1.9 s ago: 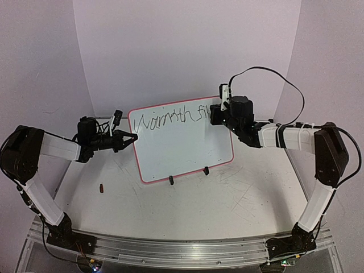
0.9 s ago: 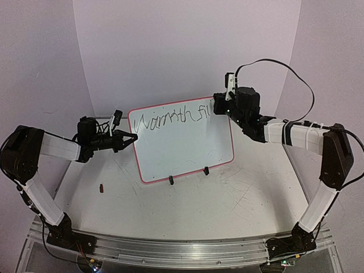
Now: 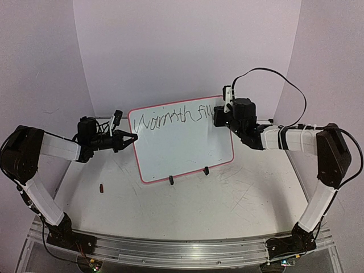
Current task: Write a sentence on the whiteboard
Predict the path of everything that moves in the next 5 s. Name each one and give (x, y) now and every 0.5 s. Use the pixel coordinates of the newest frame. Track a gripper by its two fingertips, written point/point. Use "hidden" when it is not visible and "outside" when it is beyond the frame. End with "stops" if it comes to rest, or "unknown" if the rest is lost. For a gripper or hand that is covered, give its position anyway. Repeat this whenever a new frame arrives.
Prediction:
marker pen: (216, 113) (223, 102) (221, 104) (221, 106) (222, 108) (222, 108) (219, 107) (217, 107) (219, 110) (219, 112) (223, 104)
right gripper: (215, 113)/(218, 111) (221, 101)/(224, 100) (220, 102)/(223, 101) (219, 105)/(222, 104) (221, 106)/(224, 105) (220, 107)/(223, 106) (217, 106)/(220, 105) (216, 107)/(219, 105) (218, 109)/(221, 107) (218, 111)/(221, 110) (222, 103)/(225, 101)

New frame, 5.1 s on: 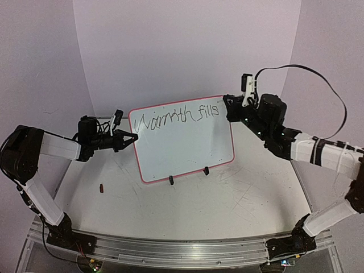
marker pen: (225, 101) (191, 139) (174, 142) (162, 144) (156, 146) (151, 144) (150, 147) (150, 150) (151, 147) (153, 154) (155, 161)
right gripper: (224, 100)/(227, 98) (188, 137)/(191, 135) (172, 140)/(174, 137) (160, 143)/(163, 140) (154, 145)/(156, 142) (148, 143)/(151, 140) (148, 146)/(151, 143) (148, 149)/(151, 146) (149, 146)/(152, 144) (152, 153)/(155, 151) (153, 159)/(156, 157)

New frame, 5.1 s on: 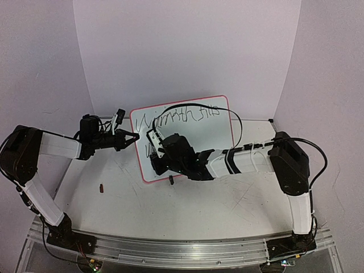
marker pen: (153, 160) (157, 154) (161, 141) (159, 142) (158, 146) (159, 153) (158, 147) (159, 142) (165, 139) stops
right gripper: (151, 159)/(154, 156) (156, 153)/(158, 150) (159, 140)/(162, 138) (157, 141)/(160, 139) (156, 145)/(159, 143) (157, 152)/(160, 149) (156, 146)/(160, 143) (157, 140)/(161, 138) (163, 138)/(167, 136) stops

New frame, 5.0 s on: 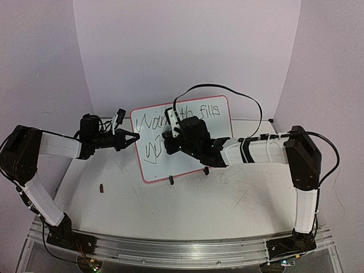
marker pen: (165, 140) (166, 150) (168, 149) (171, 148) (174, 145) (177, 133) (173, 135) (173, 137) (173, 146) (175, 144) (181, 139)
right gripper: (163, 138)/(167, 136) (164, 149)/(167, 147) (166, 148)/(170, 146) (169, 147)/(172, 145) (172, 144)/(175, 141) (175, 132)/(179, 129) (171, 133)/(175, 131) (171, 135)/(175, 133) (171, 145)/(175, 142) (174, 143)/(177, 141) (179, 138)/(182, 136)

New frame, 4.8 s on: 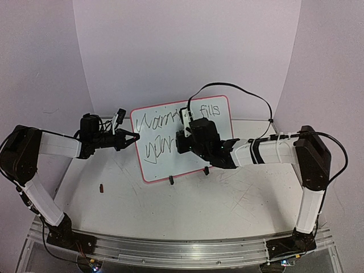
marker pen: (178, 139) (184, 140) (186, 139) (187, 138) (187, 135) (184, 138) (180, 146) (184, 137) (187, 128) (189, 135) (193, 137)
right gripper: (177, 138)/(180, 135) (182, 138)/(186, 136) (184, 137)/(188, 135) (185, 136)/(189, 134) (186, 133)/(189, 131) (183, 137)/(186, 135) (179, 145)/(181, 143) (183, 136)/(186, 134) (187, 127)/(189, 125) (188, 134)/(191, 133) (193, 136)/(195, 135)

